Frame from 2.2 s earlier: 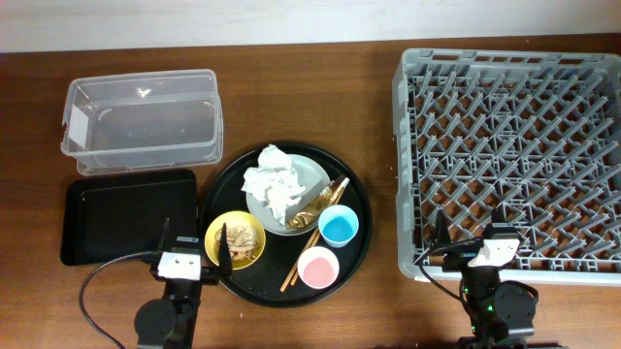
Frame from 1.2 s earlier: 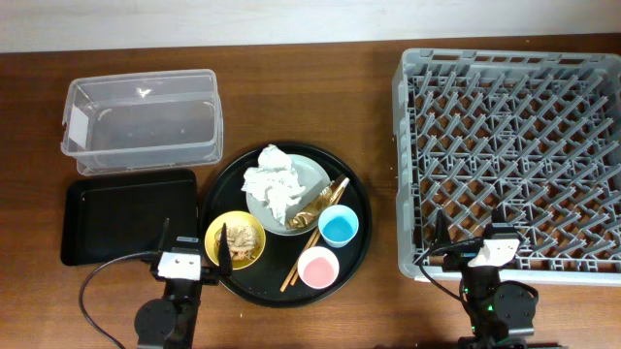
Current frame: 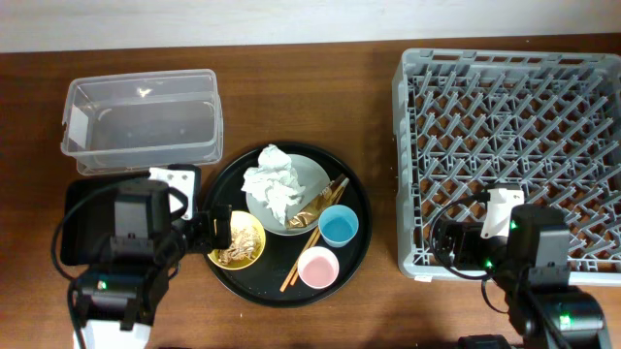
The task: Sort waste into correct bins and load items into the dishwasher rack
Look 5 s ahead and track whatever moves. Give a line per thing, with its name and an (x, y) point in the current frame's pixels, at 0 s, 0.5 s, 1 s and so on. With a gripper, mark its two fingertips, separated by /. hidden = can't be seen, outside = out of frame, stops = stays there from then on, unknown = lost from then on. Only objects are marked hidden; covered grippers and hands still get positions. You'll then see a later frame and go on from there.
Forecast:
large crumpled white napkin: (274, 184) (274, 184) (273, 184) (271, 184) (271, 184) (266, 170) (256, 160) (256, 179) (257, 184) (215, 131) (147, 118)
small white napkin scrap: (273, 160) (273, 161) (270, 161) (247, 147) hidden (198, 131) hidden (198, 131) (198, 131) hidden (198, 131)
gold foil wrapper: (317, 205) (317, 205) (317, 205) (317, 205) (317, 205) (321, 188) (322, 179) (314, 202) stops
pale grey plate: (288, 195) (288, 195) (288, 195) (288, 195) (288, 195) (288, 179) (287, 166) (285, 184) stops
robot's left gripper: (177, 211)/(230, 212) (235, 164)/(280, 171) (276, 199)/(276, 199) (212, 124)/(212, 124) (218, 141)/(242, 141) (263, 181)/(263, 181) (233, 150)/(233, 150) (245, 181)/(247, 181) (245, 183)/(247, 183) (215, 126)/(215, 126) (139, 99)/(158, 94)

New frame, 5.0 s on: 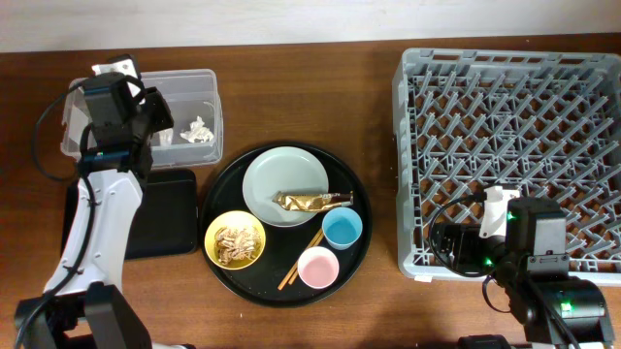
large crumpled white napkin: (147, 118) (161, 120) stops
gold foil wrapper: (312, 202) (312, 202) (313, 202) (314, 203) (312, 203) (310, 203) (312, 203) (315, 202) (315, 201) (293, 183) (217, 151)
robot's left gripper: (139, 99)/(158, 94) (252, 168)/(275, 169) (279, 199)/(308, 203) (275, 205)/(315, 195) (273, 208)/(312, 189) (276, 215)/(315, 194) (286, 223)/(326, 201) (278, 212)/(313, 193) (278, 203)/(305, 186) (286, 197)/(286, 197) (160, 124)/(160, 124)

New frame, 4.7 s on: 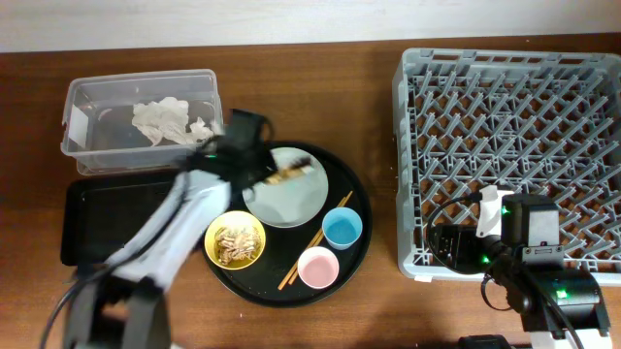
gold foil wrapper: (281, 174) (175, 137) (178, 142) stops
pink cup: (318, 268) (318, 268) (318, 268) (318, 268) (317, 269) (315, 263) (340, 212) (355, 182) (362, 183) (368, 185) (370, 185)
robot's left gripper: (262, 169)/(262, 169) (127, 125)/(139, 114) (152, 137)/(170, 128) (248, 206)/(275, 205) (287, 262)/(307, 268) (291, 265)/(291, 265) (330, 169)/(330, 169) (340, 181)/(340, 181) (355, 186)/(355, 186) (356, 185)/(356, 185) (350, 183)/(357, 182)
robot's right gripper: (431, 233)/(481, 236) (432, 233)/(481, 236) (431, 233)/(481, 236) (431, 233)/(481, 236) (431, 233)/(481, 236) (431, 234)/(481, 236) (379, 222)/(407, 216) (368, 214)/(378, 183) (370, 211)/(375, 184) stops

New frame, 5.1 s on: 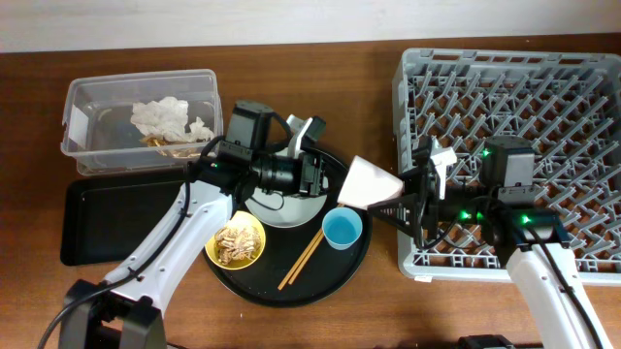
pink cup: (370, 185) (420, 165) hidden (571, 221) (568, 223) hidden hidden hidden (572, 224) stops
blue cup: (342, 228) (342, 228) (342, 228) (342, 228) (342, 228) (336, 222) (334, 215) (348, 162) (368, 165) (385, 162) (484, 160)
robot's left gripper: (346, 184)/(355, 182) (262, 189)/(284, 182) (239, 187)/(264, 181) (238, 187)/(265, 181) (271, 187)/(299, 187) (308, 208)/(331, 213) (322, 216)/(322, 216) (335, 158)/(335, 158) (356, 164)/(356, 164) (354, 167)/(358, 164) (280, 183)/(301, 178)
robot's right gripper: (371, 207)/(376, 189) (427, 182)/(447, 181) (555, 199)/(581, 217) (558, 197)/(592, 231) (501, 179)/(535, 203) (433, 184)/(479, 193) (436, 185)/(483, 193) (398, 185)/(425, 178) (373, 193)/(382, 173) (374, 188)/(381, 172) (445, 173)/(469, 174)

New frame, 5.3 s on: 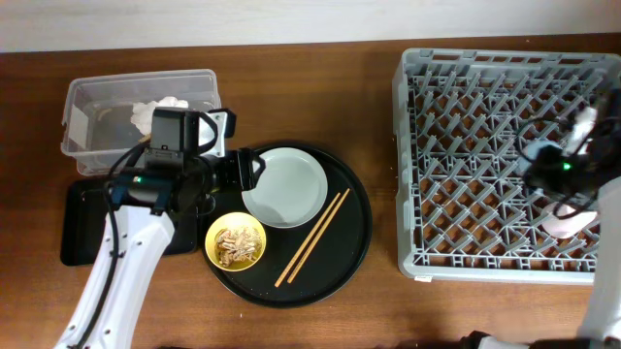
blue cup: (543, 158) (540, 193) stops
yellow bowl: (235, 240) (235, 240) (235, 240) (235, 240) (235, 240) (230, 238) (181, 197) (176, 191) (148, 183) (145, 183) (200, 194)
beige food scraps: (237, 244) (237, 244) (237, 244) (237, 244) (237, 244) (232, 242) (182, 201) (170, 200) (144, 225) stops
robot's left gripper: (236, 167)/(263, 165) (231, 171)/(258, 168) (228, 191)/(257, 187) (246, 238)/(276, 239) (263, 242)/(270, 242) (260, 243)/(260, 243) (213, 189)/(213, 189) (181, 179)/(181, 179) (143, 174)/(143, 174) (136, 173)/(136, 173) (192, 184)/(192, 184)
robot's right gripper: (531, 179)/(558, 192) (525, 174)/(567, 205) (467, 175)/(509, 197) (418, 194)/(464, 199) stops

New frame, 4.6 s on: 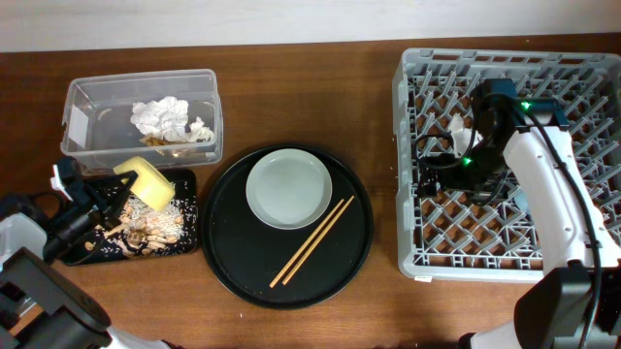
yellow bowl: (145, 183) (214, 197) (278, 189) (290, 195) (299, 192) (297, 190) (300, 192) (328, 181) (449, 103) hidden (611, 114)
robot's left gripper: (137, 174)/(137, 174) (217, 187)/(217, 187) (300, 197)/(300, 197) (309, 196)/(311, 197) (263, 198)/(274, 201) (201, 207)/(234, 204) (201, 207)/(234, 204) (201, 207)/(234, 204) (201, 207)/(234, 204) stops
robot's right gripper: (419, 195)/(465, 200) (419, 195)/(465, 200) (419, 195)/(465, 199) (419, 195)/(465, 199) (412, 178)/(457, 183) (315, 178)/(351, 168) (313, 192)/(328, 191) (340, 189)/(340, 189) (482, 109)/(482, 109) outside outside

